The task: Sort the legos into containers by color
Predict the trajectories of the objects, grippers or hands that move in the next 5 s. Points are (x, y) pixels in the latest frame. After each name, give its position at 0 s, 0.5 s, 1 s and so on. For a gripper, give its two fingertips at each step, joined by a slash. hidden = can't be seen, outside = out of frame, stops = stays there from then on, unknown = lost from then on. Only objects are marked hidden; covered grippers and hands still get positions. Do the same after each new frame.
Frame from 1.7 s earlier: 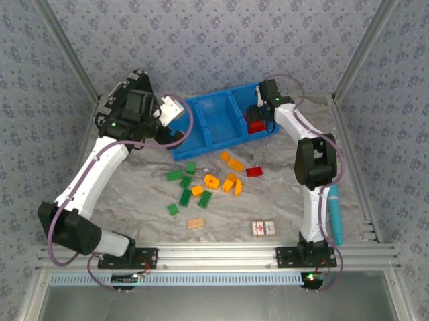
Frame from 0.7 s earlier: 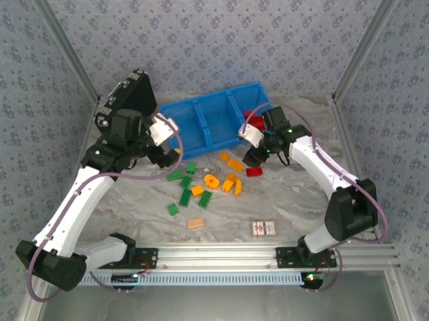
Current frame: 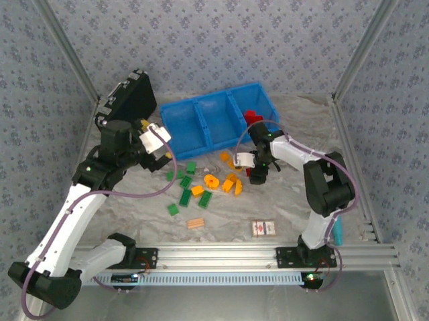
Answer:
red rectangular lego brick: (254, 172) (255, 166) (257, 152) (255, 120) stops
robot's left gripper: (151, 128)/(169, 151) (152, 127)/(169, 150) (144, 126)/(165, 146) (153, 165)/(174, 165) (162, 206)/(185, 199) (156, 217)/(173, 209) (159, 211)/(175, 202) (163, 211)/(176, 203) (170, 208)/(176, 204) (165, 206)/(170, 203) (168, 151)/(174, 148)
robot's right gripper: (253, 180)/(253, 165) (254, 179)/(254, 172) (259, 158)/(260, 152) (255, 116)/(258, 111) (252, 116)/(257, 109) (249, 117)/(258, 106) (248, 117)/(257, 106) (248, 117)/(257, 105) (249, 115)/(258, 104) (237, 129)/(248, 119) (235, 168)/(244, 157)

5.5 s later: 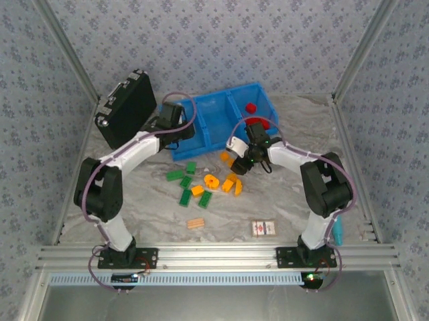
orange rectangular lego brick: (235, 165) (235, 165) (235, 165) (235, 166) (233, 155) (220, 124) (219, 120) (216, 132) stops
robot's left gripper: (184, 131)/(190, 130) (185, 131)/(192, 129) (183, 128)/(193, 125) (174, 116)/(186, 114) (156, 159)/(170, 159) (157, 174)/(172, 171) (166, 175)/(183, 172) (166, 176)/(184, 173) (167, 176)/(181, 174) (167, 176)/(181, 175) (166, 151)/(179, 152)
robot's right gripper: (234, 167)/(241, 155) (232, 168)/(238, 156) (231, 171)/(236, 160) (233, 169)/(236, 164) (231, 157)/(233, 152) (219, 125)/(222, 121) (218, 121)/(220, 116) (217, 125)/(222, 117) (217, 125)/(222, 117) (225, 130)/(231, 121) (240, 157)/(247, 149)

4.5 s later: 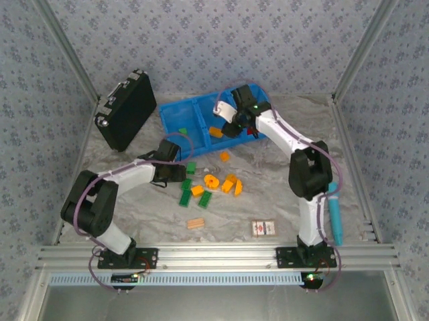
orange curved lego piece: (238, 187) (238, 187) (238, 187) (238, 187) (238, 187) hidden hidden (229, 129) (223, 118) (220, 129) (225, 135)
robot's left gripper: (167, 176)/(181, 175) (166, 151)/(179, 151) (174, 130)/(187, 133) (171, 124)/(185, 127) (170, 123)/(187, 127) (167, 109)/(185, 113) (161, 122)/(179, 126) (168, 159)/(186, 162) (181, 167)/(197, 171) (184, 166)/(201, 171) (188, 166)/(201, 170)
robot's right gripper: (226, 130)/(231, 121) (240, 157)/(247, 150) (240, 183)/(251, 180) (238, 185)/(249, 185) (235, 188)/(246, 188) (236, 189)/(243, 189) (236, 180)/(241, 179) (229, 132)/(233, 130) (224, 120)/(227, 119) (219, 126)/(224, 123) (218, 126)/(224, 123)

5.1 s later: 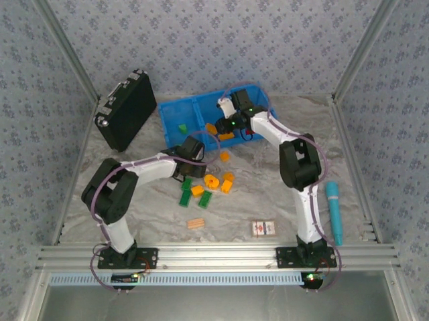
robot's left gripper: (188, 166)/(201, 169) (190, 170)/(197, 171) (190, 167)/(196, 169) (184, 139)/(191, 140) (174, 127)/(181, 128) (173, 125)/(184, 126) (167, 118)/(179, 119) (152, 143)/(166, 145) (157, 171)/(170, 173) (167, 179)/(181, 180) (175, 179)/(189, 181)
robot's right gripper: (219, 127)/(224, 124) (227, 138)/(234, 134) (231, 167)/(237, 162) (224, 166)/(232, 161) (219, 158)/(228, 152) (218, 157)/(228, 152) (222, 159)/(230, 154) (222, 157)/(228, 154) (222, 151)/(227, 148) (219, 125)/(224, 122) (218, 128)/(223, 125)

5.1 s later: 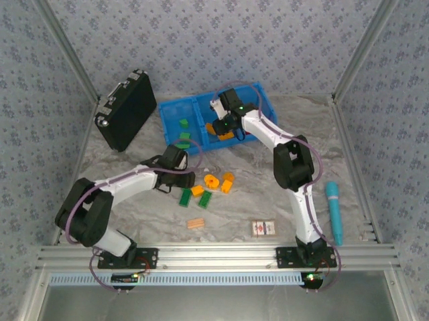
short green lego brick: (186, 184) hidden hidden (184, 184) hidden hidden hidden (184, 140) stops
orange ring-shaped lego piece: (211, 181) (211, 181) (211, 181) (211, 181) (211, 181) (211, 181) (211, 182) (211, 182) (210, 181) (211, 168) (214, 135)
robot's left gripper: (177, 178)/(190, 180) (180, 180)/(194, 182) (182, 180)/(193, 182) (183, 180)/(189, 181) (192, 161)/(198, 162) (185, 132)/(191, 133) (181, 132)/(187, 133) (181, 128)/(190, 129) (178, 124)/(188, 125) (162, 150)/(172, 153) (178, 171)/(187, 178)
robot's right gripper: (218, 129)/(223, 126) (217, 134)/(226, 129) (217, 137)/(226, 132) (221, 135)/(230, 130) (225, 150)/(234, 144) (211, 181)/(220, 172) (206, 186)/(214, 176) (207, 187)/(214, 178) (207, 186)/(213, 179) (209, 181)/(214, 174) (211, 140)/(218, 134)

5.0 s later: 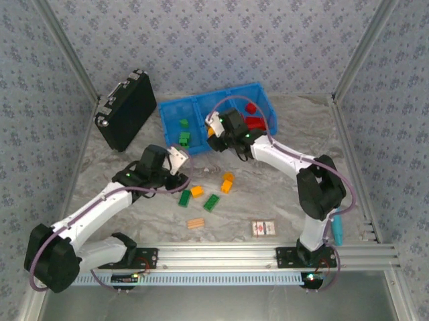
orange ring-shaped lego piece: (214, 135) (218, 125) hidden hidden (220, 134) (220, 134) (220, 134) hidden (220, 134) stops
robot's left gripper: (178, 171)/(188, 179) (187, 177)/(195, 187) (197, 182)/(203, 193) (197, 186)/(204, 196) (198, 189)/(203, 198) (198, 190)/(201, 196) (208, 165)/(212, 170) (219, 130)/(223, 134) stops
robot's right gripper: (212, 140)/(218, 134) (215, 130)/(222, 125) (217, 133)/(225, 128) (216, 135)/(225, 130) (217, 130)/(226, 125) (218, 131)/(226, 127) (231, 138)/(241, 132) (239, 162)/(255, 152) (246, 157)/(266, 137) (248, 155)/(269, 136) (242, 167)/(260, 149)

